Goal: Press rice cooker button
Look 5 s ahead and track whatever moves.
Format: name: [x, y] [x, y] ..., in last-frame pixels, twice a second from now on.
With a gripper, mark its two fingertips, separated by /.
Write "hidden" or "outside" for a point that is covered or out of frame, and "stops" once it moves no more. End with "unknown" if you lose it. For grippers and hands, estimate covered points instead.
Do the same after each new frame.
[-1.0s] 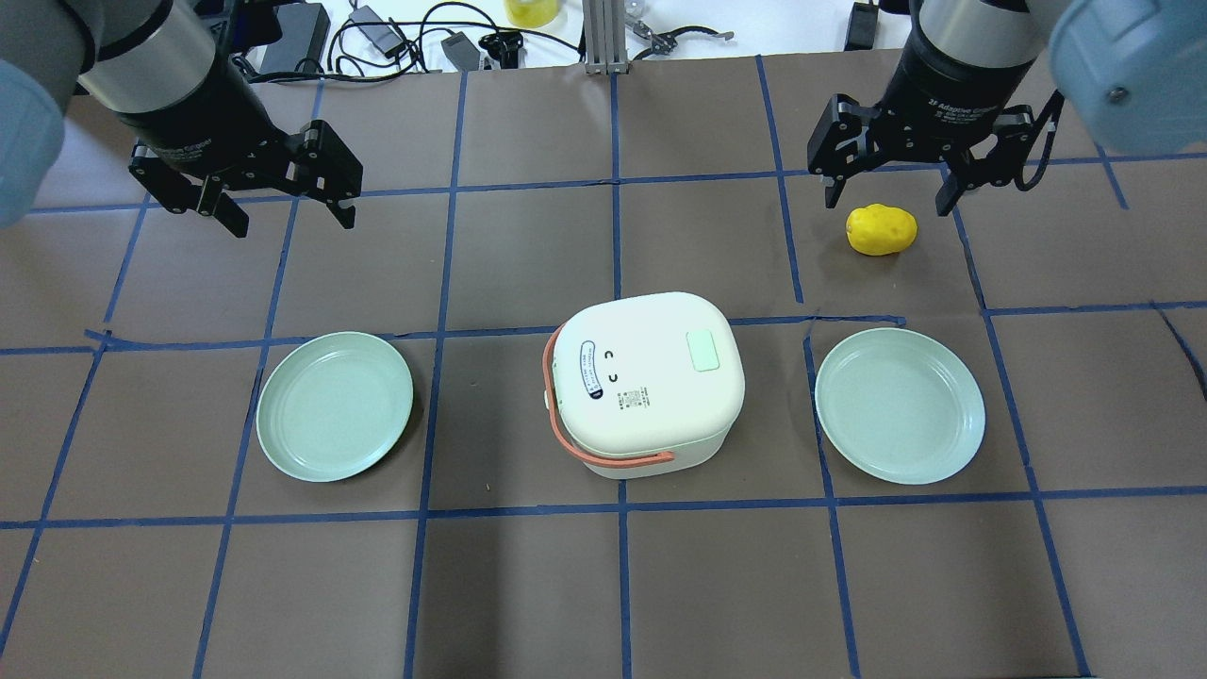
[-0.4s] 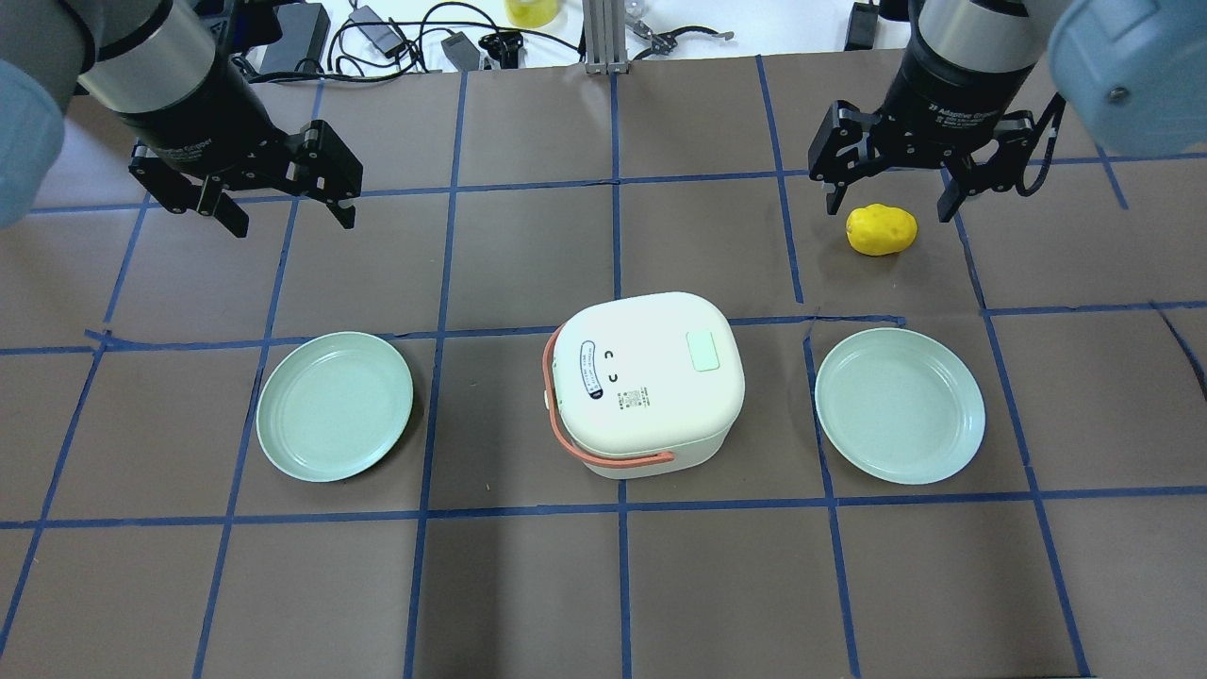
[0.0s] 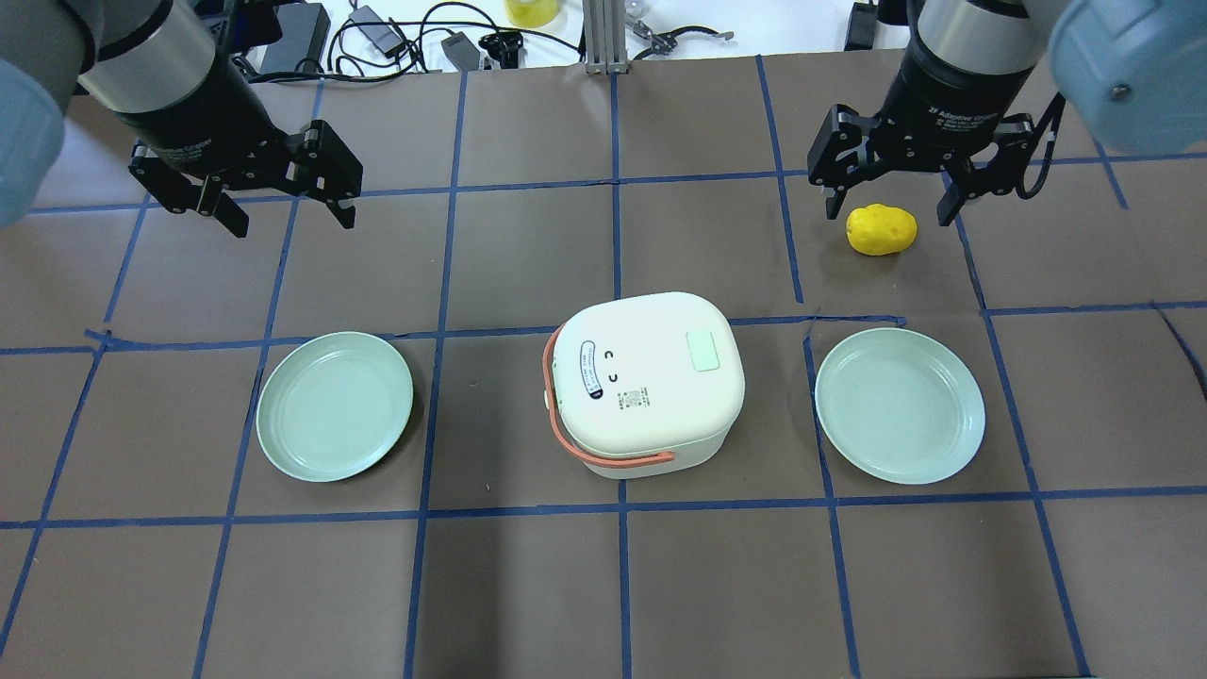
robot's right gripper: [836, 212]/[938, 217] [837, 220]/[939, 225] [835, 226]/[937, 230] [834, 233]/[903, 238] [806, 263]/[808, 263] [750, 299]/[750, 299] [722, 323]/[722, 323] [709, 340]/[709, 340] [708, 345]/[708, 345] [708, 348]/[708, 348] [707, 336]/[707, 336]

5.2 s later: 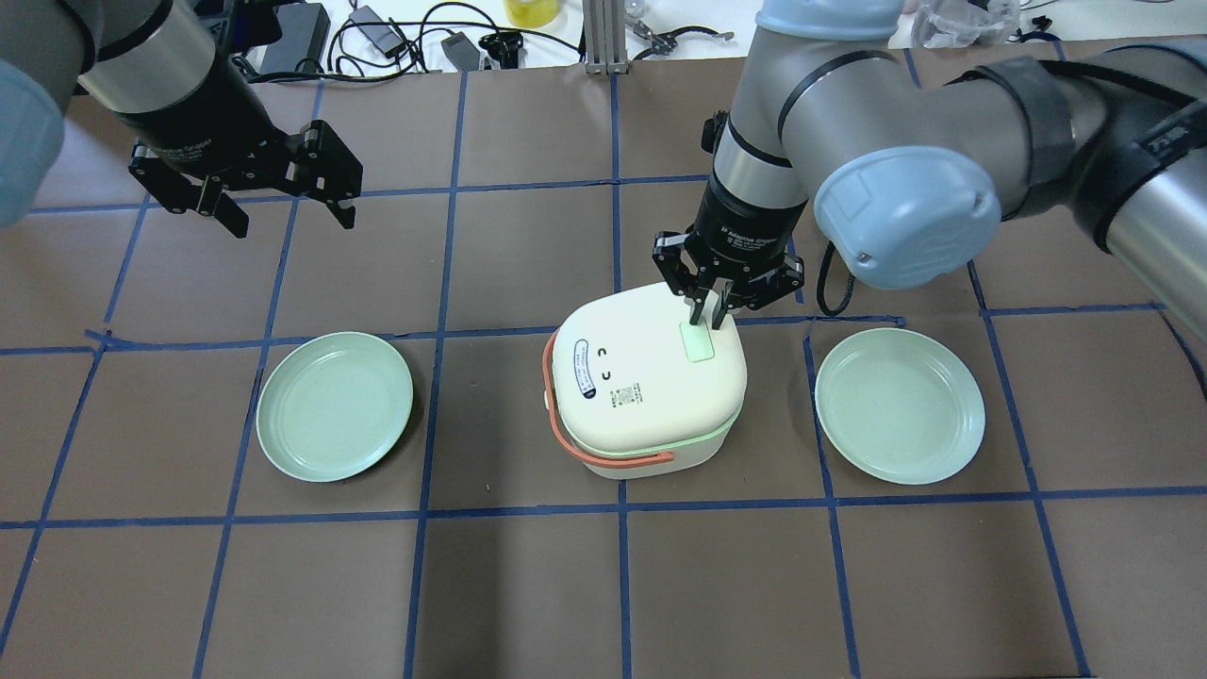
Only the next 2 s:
white rice cooker lid: [649, 366] [603, 354] [560, 343] stops
robot's right gripper: [703, 315]/[710, 317] [679, 223]/[766, 251] [741, 206]/[839, 217] [809, 194]/[909, 194] [855, 200]/[957, 198]

